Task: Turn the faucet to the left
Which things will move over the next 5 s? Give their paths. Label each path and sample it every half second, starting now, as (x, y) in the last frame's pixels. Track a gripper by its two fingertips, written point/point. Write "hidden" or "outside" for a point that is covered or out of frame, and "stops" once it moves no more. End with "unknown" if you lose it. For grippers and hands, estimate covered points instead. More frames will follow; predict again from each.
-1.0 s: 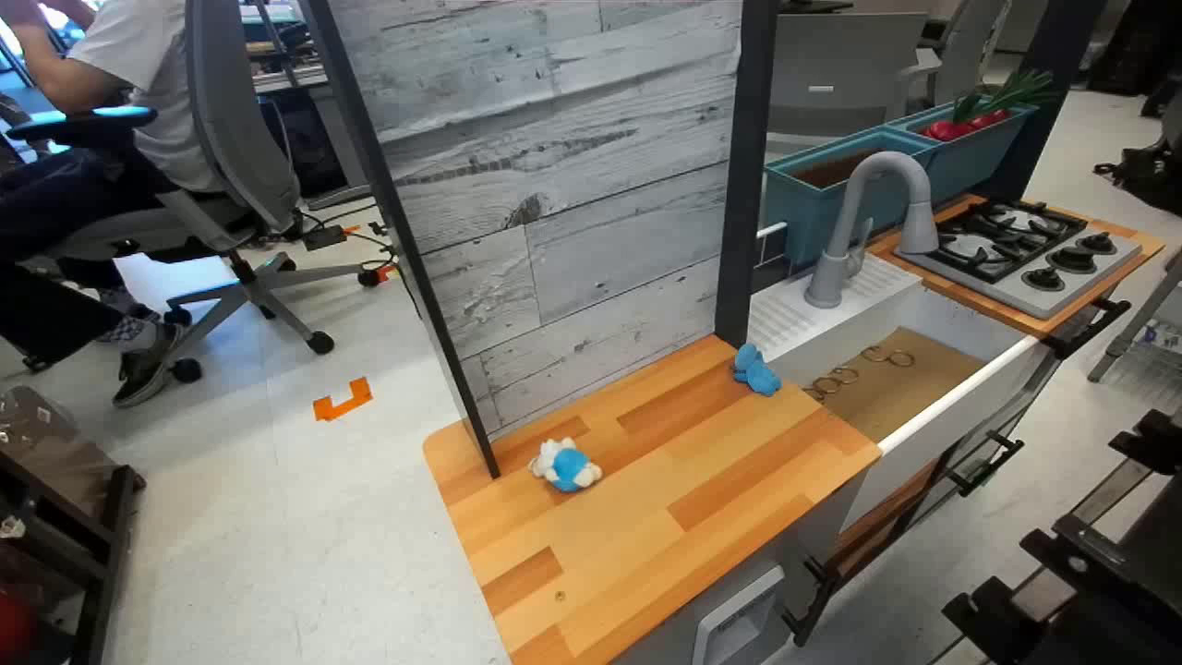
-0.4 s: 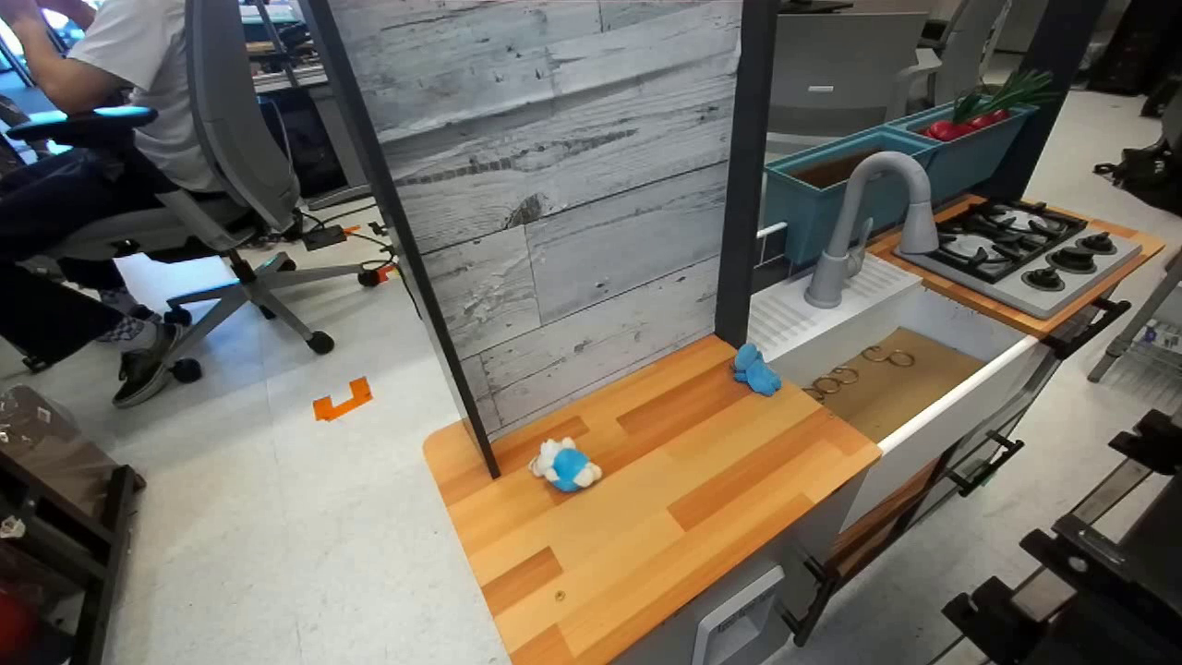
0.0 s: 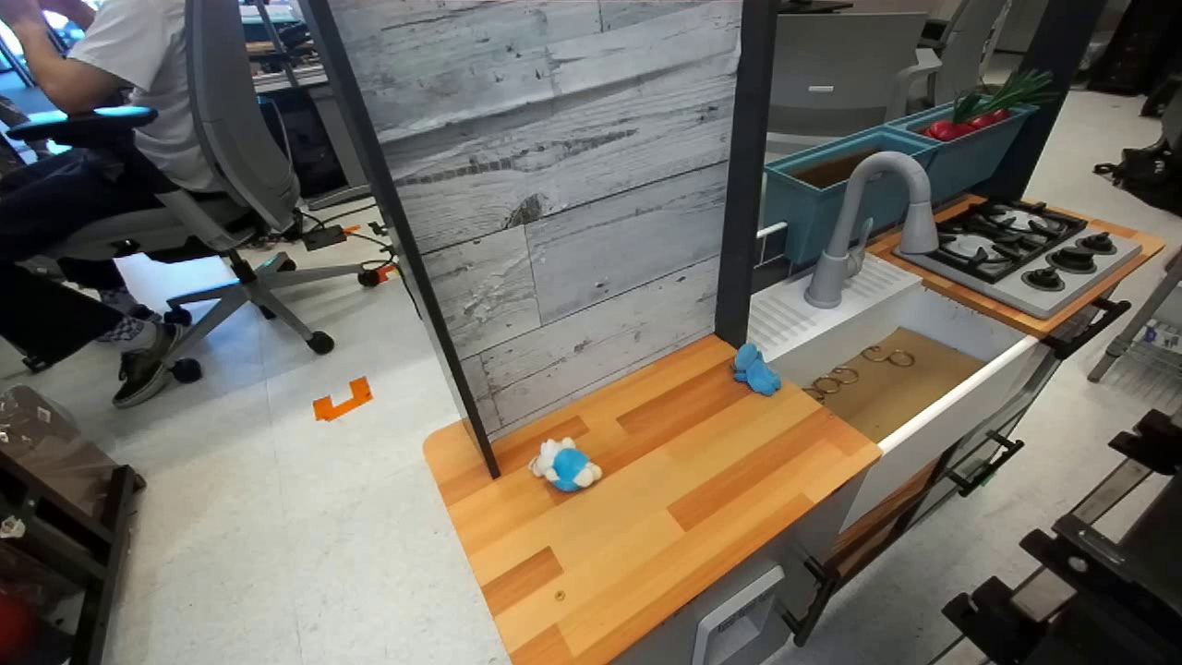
gray toy faucet: (872, 229) (872, 229) (872, 229) (872, 229) (872, 229) (872, 229) (872, 229) (871, 229) (866, 229) (859, 228) (847, 227)
gripper: outside outside outside (1106, 81)/(1059, 101) (1029, 156)/(988, 178) (985, 202)/(949, 226) (966, 226)/(938, 255) (935, 246)/(914, 279) (933, 247)/(916, 283) (921, 246)/(907, 284) (864, 253)/(838, 286)

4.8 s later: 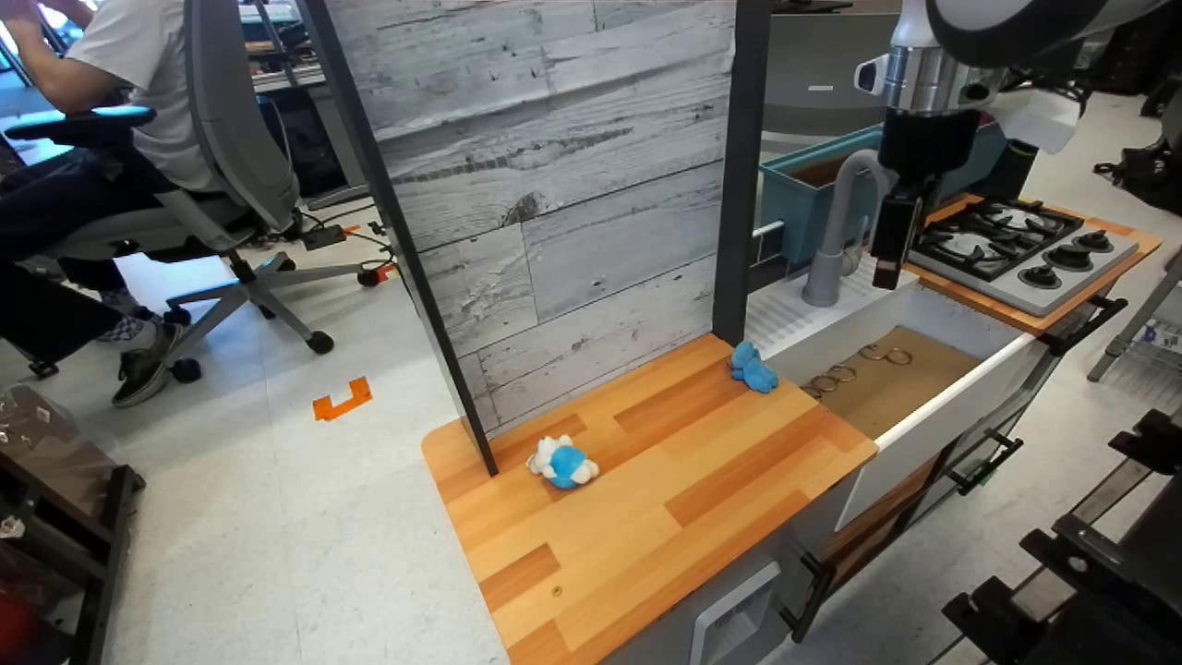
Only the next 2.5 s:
gray toy faucet: (853, 227) (838, 227) (825, 227) stops
gripper: (909, 251)/(890, 287) (783, 254)/(750, 285) (773, 259)/(739, 291) (828, 293)/(799, 331) (896, 323)/(862, 368) (929, 318)/(892, 364)

